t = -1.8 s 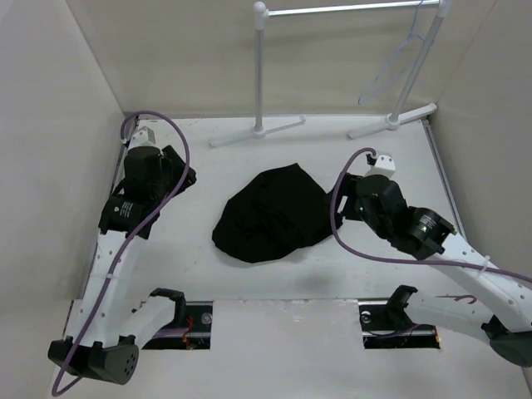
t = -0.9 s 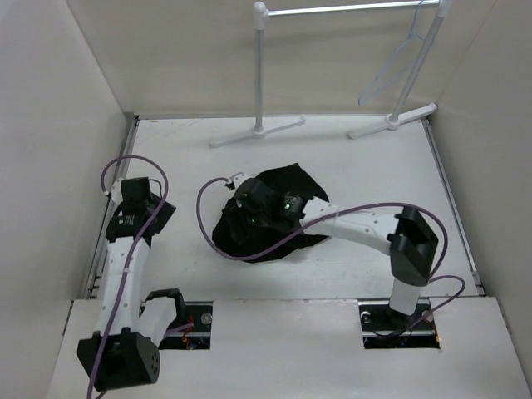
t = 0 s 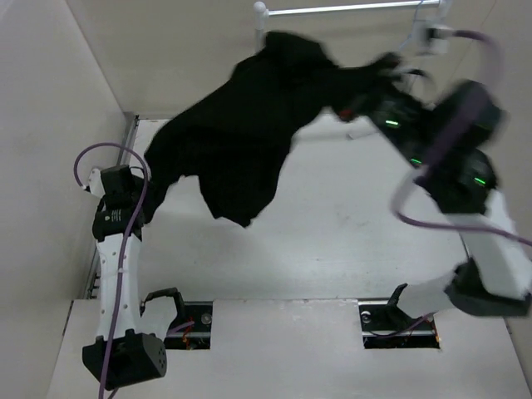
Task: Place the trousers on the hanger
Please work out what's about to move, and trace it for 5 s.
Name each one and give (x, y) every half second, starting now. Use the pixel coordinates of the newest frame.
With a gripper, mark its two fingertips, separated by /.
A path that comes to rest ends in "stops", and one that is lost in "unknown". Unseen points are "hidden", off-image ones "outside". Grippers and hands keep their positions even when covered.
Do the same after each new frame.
black trousers: (248, 127) (282, 193) (306, 232) (309, 230) (295, 230) (277, 225) (273, 215) (271, 210) (258, 202) (252, 201) (259, 209)
robot's left gripper: (151, 202)/(158, 188) (154, 199)/(162, 185) (221, 209)/(236, 202) (258, 183)/(273, 181) (223, 176)/(225, 175) (162, 148)/(163, 147) (133, 146)/(134, 144) (139, 156)/(140, 154) (114, 135)/(116, 133) (86, 99)/(87, 96) (104, 137)/(104, 135)
robot's right gripper: (305, 70)/(305, 70) (326, 214)/(327, 214) (385, 212)/(391, 219) (362, 212)/(383, 225) (352, 218)/(375, 230) (345, 206)/(368, 217) (335, 149)/(357, 159) (346, 219)/(360, 229) (357, 179)/(357, 179) (343, 204)/(359, 214) (321, 200)/(330, 207)

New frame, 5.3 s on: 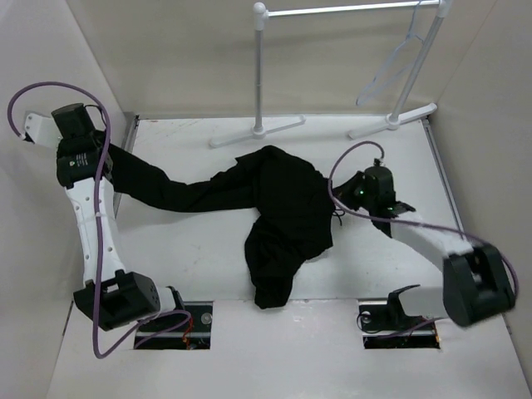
black trousers: (259, 208) (288, 207) (306, 216) (309, 214) (309, 215) (309, 215) (308, 215) (297, 211) (309, 197) (303, 196) (302, 196)
robot's left gripper: (96, 140)/(97, 137) (94, 145)/(94, 143) (115, 173)/(118, 163) (153, 198)/(160, 184) (159, 220)/(161, 206) (150, 215)/(150, 204) (145, 198)/(145, 195) (135, 138)/(135, 136) (187, 166)/(192, 155) (324, 233)/(341, 232) (350, 246)/(368, 247)
robot's right gripper: (331, 191)/(331, 191) (389, 193)/(389, 193) (398, 187)/(398, 187) (385, 194)/(385, 194) (373, 202)/(373, 202) (380, 205)/(380, 205) (382, 206)/(382, 206) (386, 198)/(386, 198) (394, 160)/(402, 174) (427, 158)/(431, 166) (418, 148)/(427, 165)

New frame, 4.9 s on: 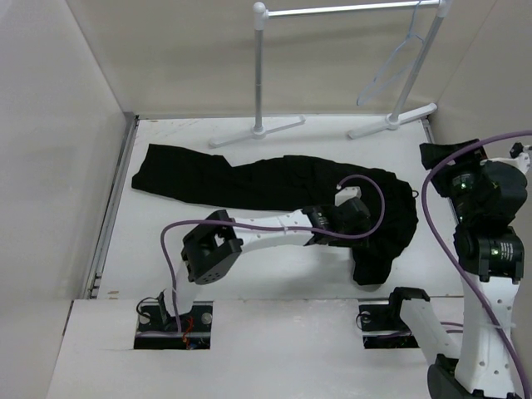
black trousers: (303, 196) (301, 195) (265, 199) (256, 203) (256, 204) (259, 190) (278, 192) (280, 198) (281, 198) (278, 195) (265, 183)
robot's left gripper: (349, 244)/(368, 245) (343, 252)/(345, 252) (244, 208)/(245, 207) (221, 232)/(223, 230) (221, 232)/(223, 230) (189, 221)/(190, 219) (136, 199)/(137, 196) (127, 223)/(127, 221) (146, 202)/(147, 199) (143, 192)/(144, 190) (83, 146)/(83, 143)
robot's right gripper: (424, 143)/(433, 159) (402, 165)/(413, 182) (391, 206)/(405, 226) (339, 231)/(349, 242) (346, 222)/(346, 222) (378, 175)/(378, 175) (415, 172)/(415, 172) (422, 152)/(430, 170) (395, 221)/(403, 236) (399, 232)/(399, 232) (424, 195)/(424, 195)

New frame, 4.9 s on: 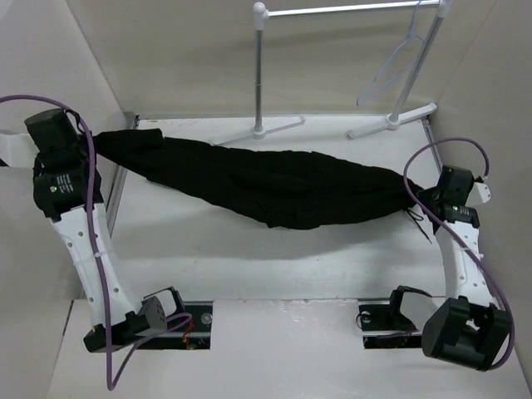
black trousers: (263, 180) (278, 202) (278, 203) (278, 204) (278, 204) (277, 204) (274, 204) (274, 204) (274, 204) (273, 211) (273, 211)
robot's left gripper: (84, 143)/(84, 140) (116, 226)/(116, 223) (111, 209)/(119, 195) (131, 228)/(140, 213) (138, 232)/(148, 217) (124, 207)/(125, 205) (114, 205)/(115, 203) (131, 223)/(137, 208) (167, 262)/(168, 258) (140, 265)/(142, 260) (148, 187)/(155, 174)
robot's right gripper: (423, 197)/(424, 197) (415, 235)/(415, 235) (413, 199)/(424, 219) (330, 230)/(344, 234) (317, 244)/(337, 249) (334, 242)/(338, 244) (340, 244)/(340, 244) (331, 234)/(348, 243) (329, 239)/(330, 239) (337, 260)/(339, 261) (340, 264)/(341, 265)

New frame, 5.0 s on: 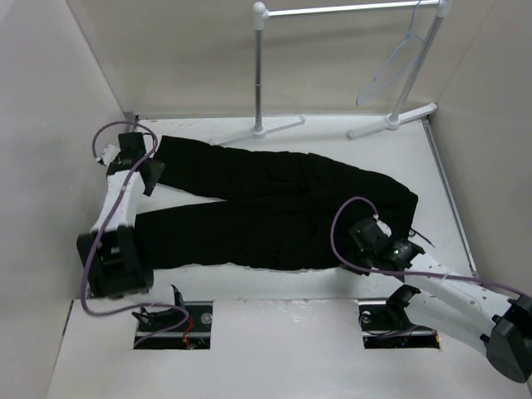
robot's left gripper: (151, 187)/(158, 174) (156, 186)/(157, 183) (143, 190)/(144, 188) (151, 183)/(154, 171) (157, 186)/(160, 175) (157, 191)/(160, 179) (159, 188)/(161, 181) (149, 191)/(151, 181) (138, 192)/(142, 178) (132, 250)/(136, 237) (118, 237)/(122, 223)
robot's right gripper: (340, 264)/(341, 265) (380, 190)/(390, 203) (416, 181)/(423, 195) (419, 187)/(426, 200) (413, 191)/(414, 192) (416, 168)/(423, 180) (411, 183)/(411, 183) (419, 179)/(419, 180) (405, 156)/(408, 161) (326, 198)/(330, 201) (341, 205)/(349, 211)

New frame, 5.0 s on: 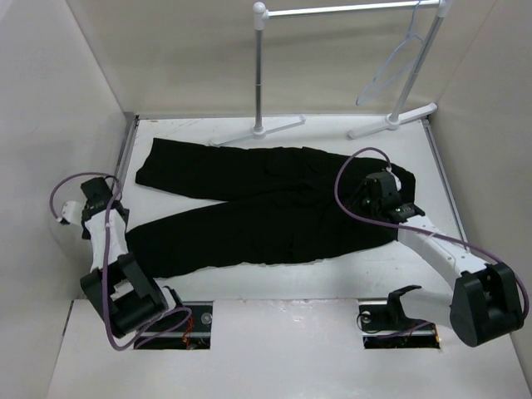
black trousers: (270, 205) (270, 205) (270, 205) (271, 199) (271, 199) (271, 199) (271, 199) (271, 199) (271, 196) (268, 196) (272, 182)
robot's left gripper: (118, 237)/(122, 223) (146, 230)/(153, 216) (141, 227)/(144, 219) (143, 189)/(147, 181) (124, 236)/(126, 223) (132, 257)/(133, 244) (127, 240)/(127, 237) (129, 236)/(130, 233) (124, 232)/(124, 230) (88, 217)/(89, 214) (113, 132)/(115, 130)
robot's right gripper: (341, 205)/(349, 211) (345, 204)/(348, 207) (342, 218)/(346, 221) (361, 207)/(370, 218) (352, 216)/(354, 217) (344, 220)/(351, 225) (395, 217)/(402, 232) (387, 232)/(390, 240) (391, 226)/(391, 226) (400, 232)/(400, 232) (407, 186)/(407, 186)

